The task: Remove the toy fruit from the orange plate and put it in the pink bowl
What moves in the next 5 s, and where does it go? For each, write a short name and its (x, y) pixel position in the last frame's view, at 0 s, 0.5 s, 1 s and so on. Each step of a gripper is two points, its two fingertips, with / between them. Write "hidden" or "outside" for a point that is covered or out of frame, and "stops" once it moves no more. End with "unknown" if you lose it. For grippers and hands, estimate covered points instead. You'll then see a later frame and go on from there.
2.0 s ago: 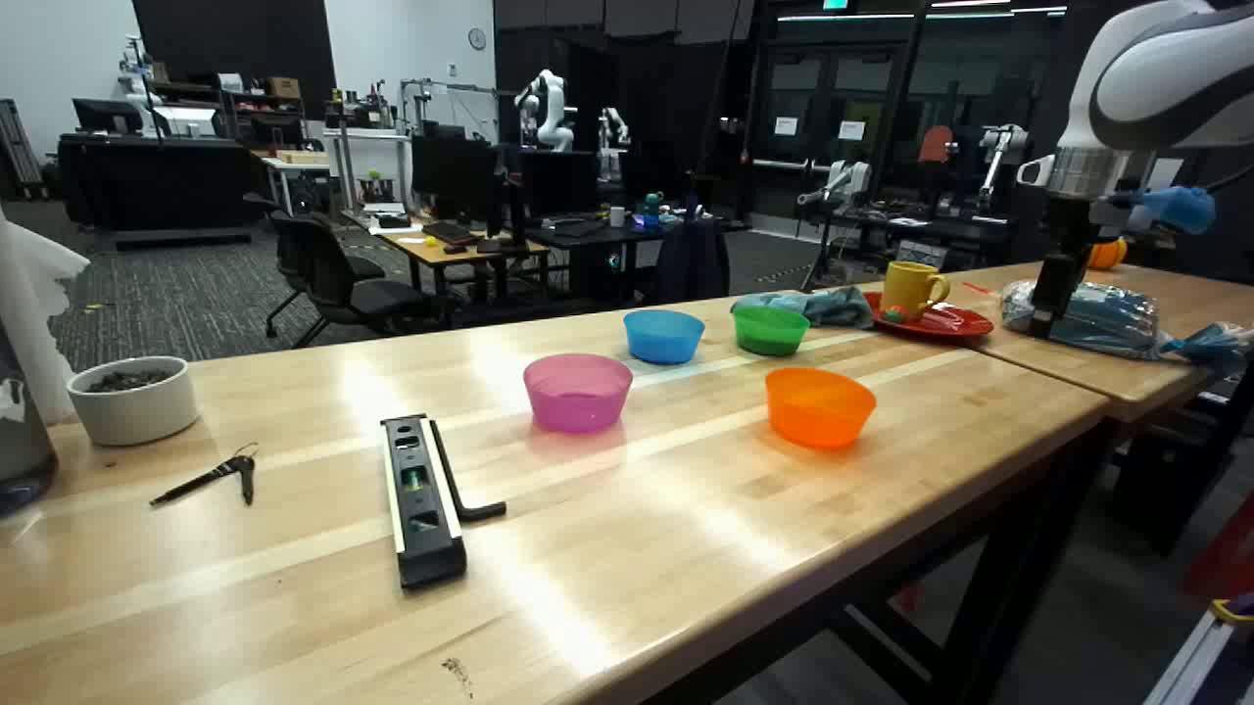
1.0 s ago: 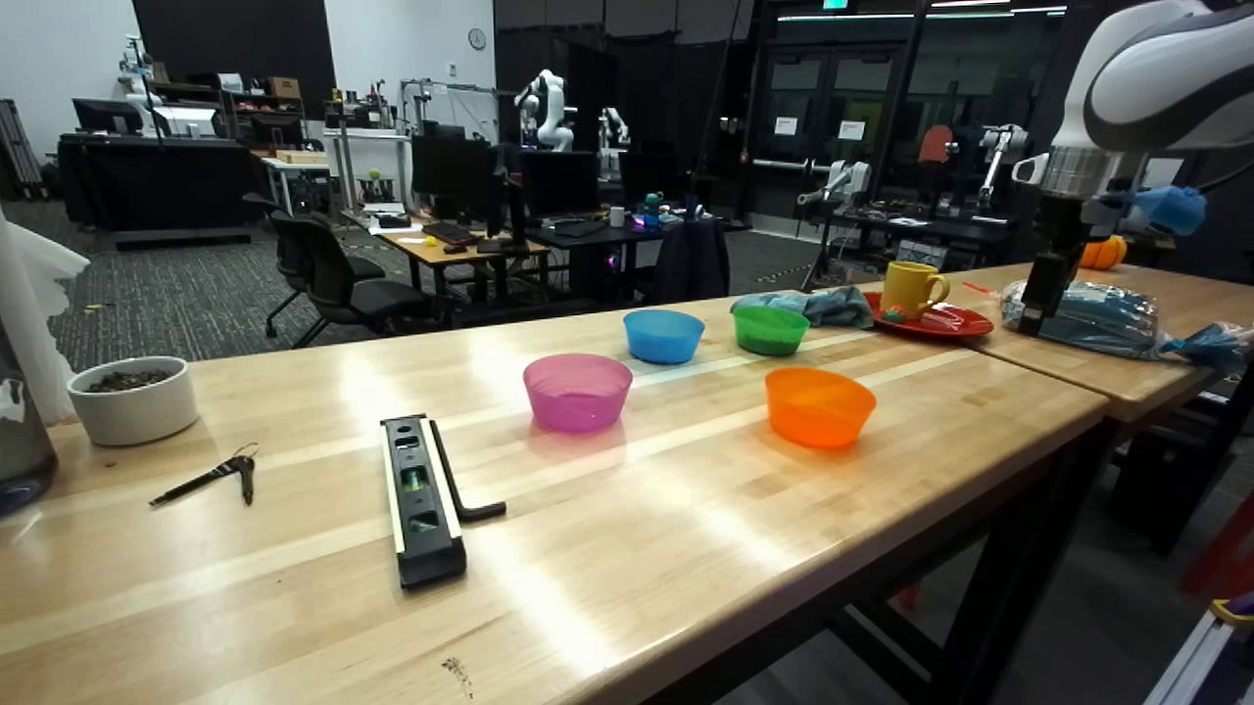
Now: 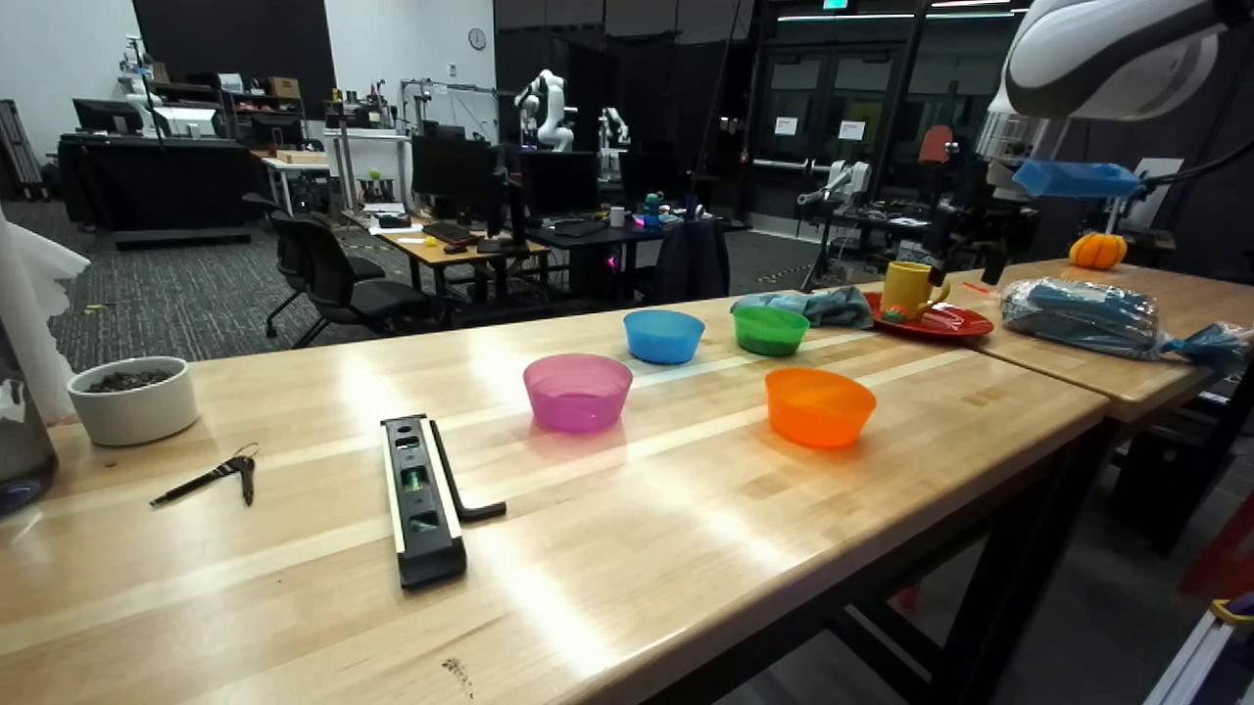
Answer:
black robot gripper: (933, 286)/(990, 284) (918, 268)/(984, 272) (907, 257)/(976, 264) (907, 257)/(975, 264) (905, 257)/(972, 264) (883, 255)/(949, 263) (870, 263)/(934, 273) (869, 277)/(928, 287) (871, 299)/(927, 306) (873, 314)/(925, 320) (875, 316)/(921, 321)

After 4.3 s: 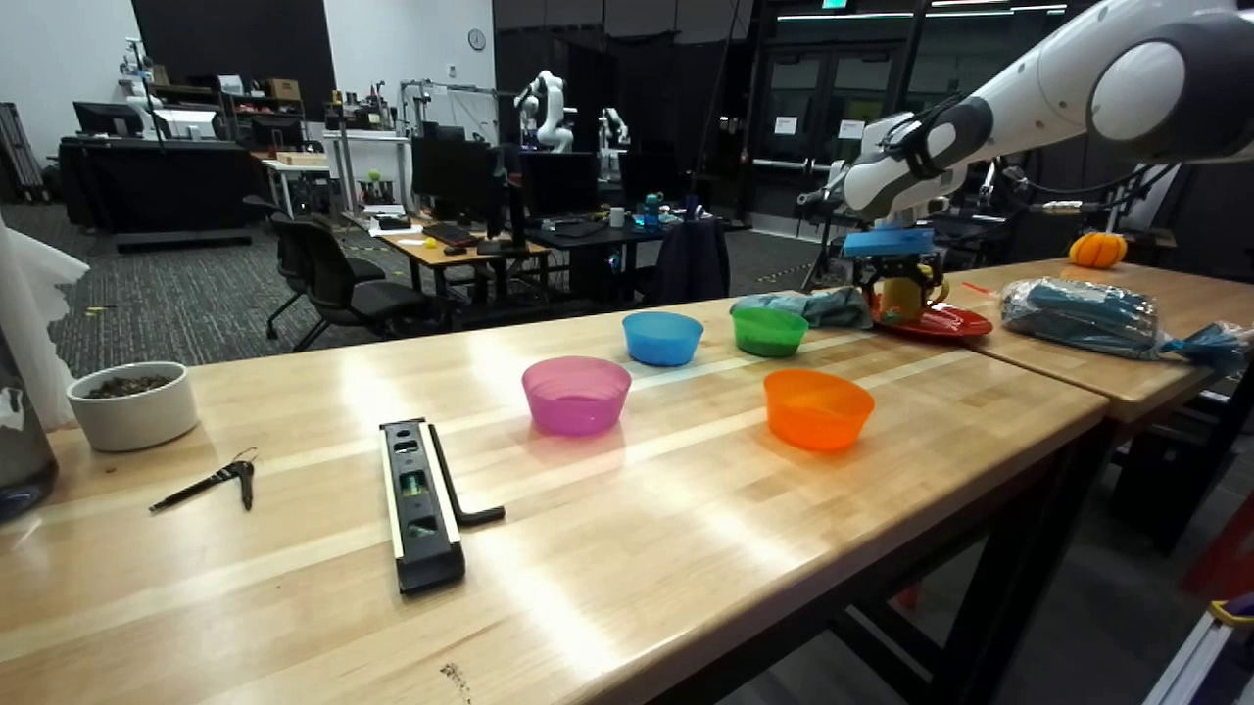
red toy strawberry: (893, 315) (894, 315) (895, 315) (895, 315) (891, 304) (899, 273) (913, 245) (937, 246) (953, 270) (954, 297) (951, 313)
black robot gripper: (872, 313)/(927, 319) (875, 315)/(922, 321) (877, 317)/(917, 322) (879, 318)/(913, 322) (874, 305)/(909, 309) (882, 275)/(914, 278) (897, 247)/(927, 249) (919, 251)/(948, 250) (932, 278)/(961, 272) (931, 305)/(958, 297) (927, 324)/(955, 313)

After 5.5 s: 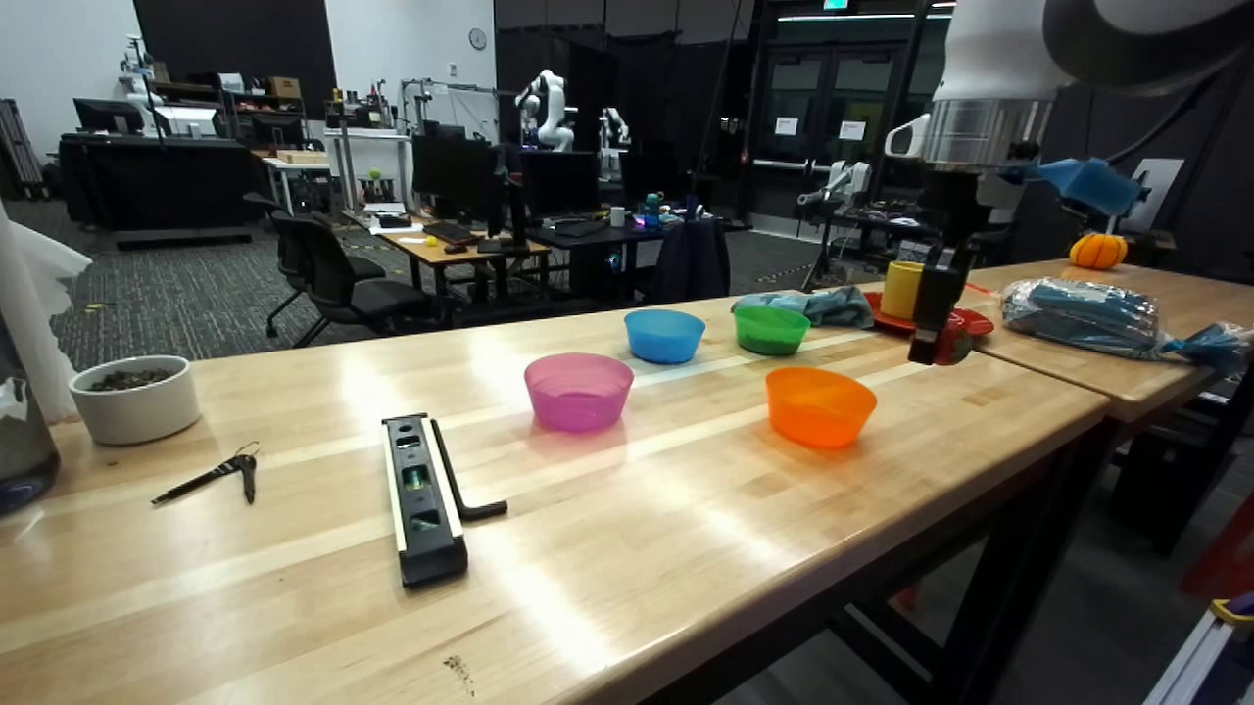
red toy strawberry: (946, 345) (933, 341) (929, 336) (929, 332) (929, 332) (902, 331) (865, 328) (825, 325) (740, 328) (664, 331) (617, 343)
black robot gripper: (921, 360)/(950, 345) (906, 357)/(937, 341) (902, 350)/(933, 336) (901, 345)/(933, 332) (901, 346)/(933, 332) (875, 345)/(907, 331) (840, 343)/(873, 329) (802, 341)/(835, 327) (717, 344)/(749, 329) (639, 347)/(672, 333) (594, 358)/(623, 343)

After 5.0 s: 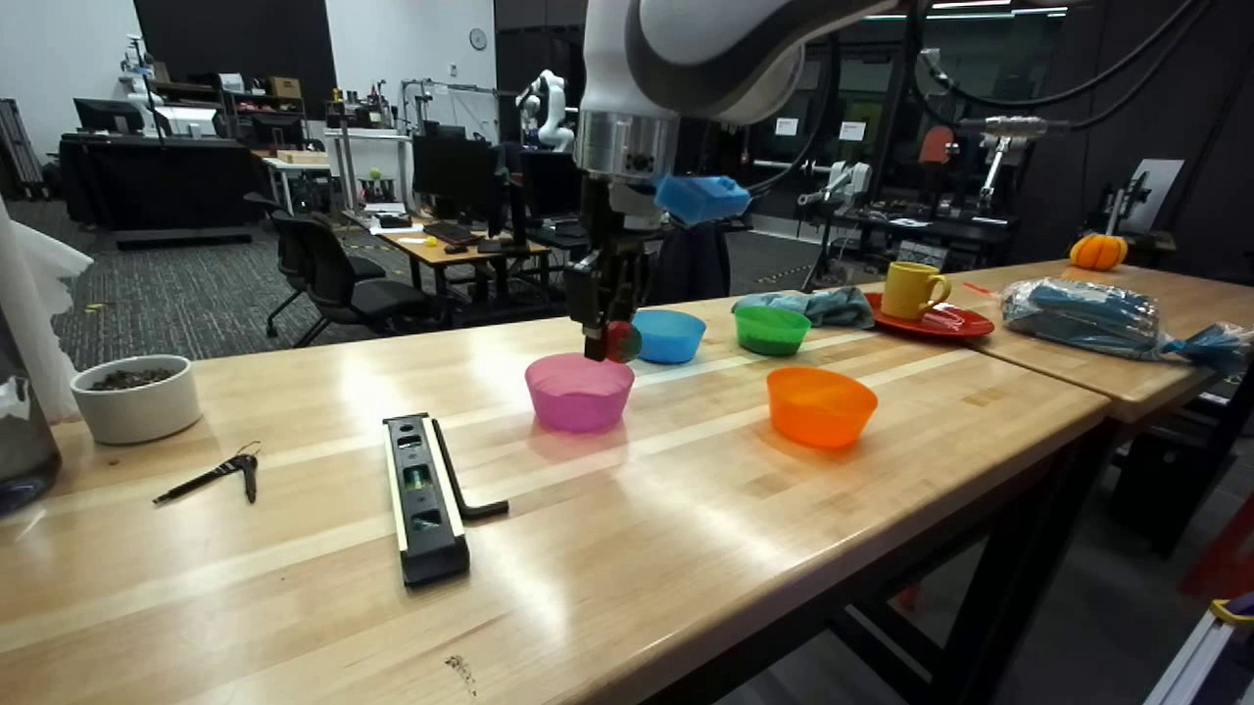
red toy strawberry: (617, 343) (589, 359) (580, 372) (575, 385) (568, 388) (561, 389) stops
black robot gripper: (594, 358)/(623, 343) (568, 373)/(597, 359) (558, 382)/(588, 369) (552, 390)/(583, 378) (559, 373)/(597, 358) (570, 349)/(615, 330) (589, 326)/(639, 303) (656, 303)/(703, 283) (736, 277)/(779, 264) (820, 261)/(855, 251) (893, 261)/(920, 250)

